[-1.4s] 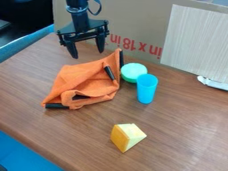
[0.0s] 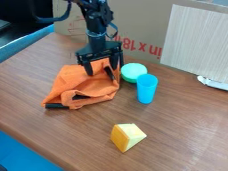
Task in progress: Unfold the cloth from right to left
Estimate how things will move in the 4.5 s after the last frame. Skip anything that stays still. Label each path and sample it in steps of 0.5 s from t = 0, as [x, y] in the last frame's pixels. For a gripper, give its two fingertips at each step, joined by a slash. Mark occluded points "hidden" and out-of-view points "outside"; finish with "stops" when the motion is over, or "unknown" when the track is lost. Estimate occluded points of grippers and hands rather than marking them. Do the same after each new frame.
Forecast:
orange cloth with black tape: [87, 83] [87, 83] [87, 83] [87, 83] [85, 82] [81, 80] [71, 79] [66, 78] [60, 77] [55, 77]
black robot gripper: [90, 75]/[115, 70] [97, 76]/[113, 72] [104, 77]/[112, 75] [104, 74]/[108, 73] [87, 59]/[92, 58] [56, 51]/[60, 50] [22, 45]/[26, 44] [17, 50]/[21, 49] [12, 56]/[15, 55] [7, 61]/[10, 60]

